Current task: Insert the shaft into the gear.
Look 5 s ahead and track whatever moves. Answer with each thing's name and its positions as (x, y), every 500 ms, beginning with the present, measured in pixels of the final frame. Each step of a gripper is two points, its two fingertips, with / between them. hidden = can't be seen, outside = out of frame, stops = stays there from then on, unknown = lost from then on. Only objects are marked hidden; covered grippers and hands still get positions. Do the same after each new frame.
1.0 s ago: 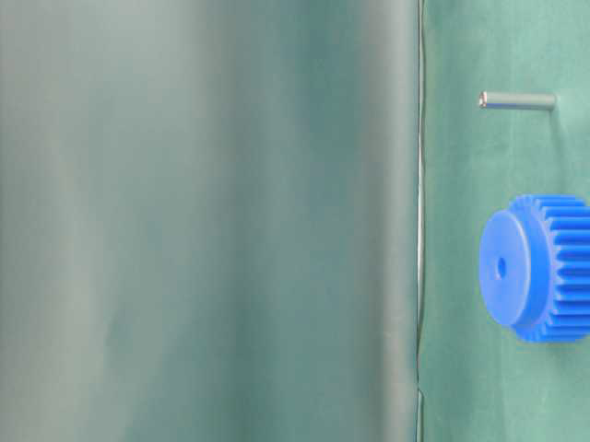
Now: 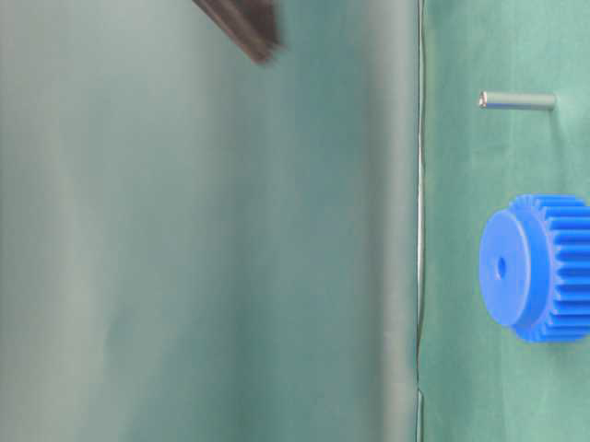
silver metal shaft: (517, 100) (517, 100) (517, 100) (517, 100) (492, 105) (436, 118) (412, 192) (419, 274) (480, 268) (492, 268) hidden
black robot gripper: (278, 50)/(264, 62) (459, 118)/(426, 120) (496, 115)/(462, 115) (491, 112)/(474, 114) (464, 117)/(455, 119) (407, 129)/(399, 131) (380, 205)/(373, 206) (391, 288)/(384, 286) (455, 283)/(447, 281) (466, 283)/(458, 282) (482, 284)/(468, 280)

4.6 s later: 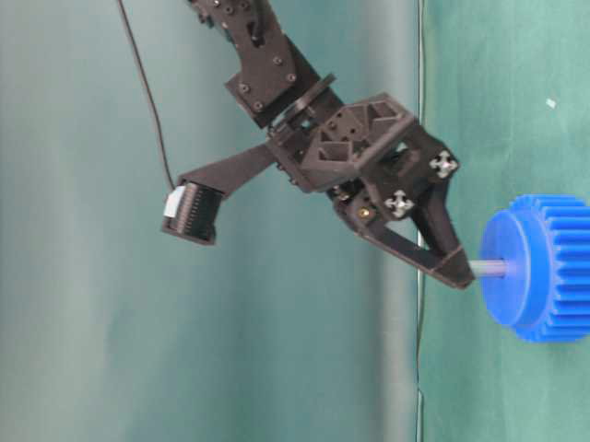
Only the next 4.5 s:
silver metal shaft: (494, 268) hidden hidden (524, 269) stops
black robot gripper: (468, 284)/(460, 282) (486, 284)/(470, 279) (505, 285)/(480, 276) (430, 281)/(419, 264) (356, 220)/(334, 215) (295, 94)/(280, 95) (256, 8)/(247, 10) (256, 0)/(249, 2) stops

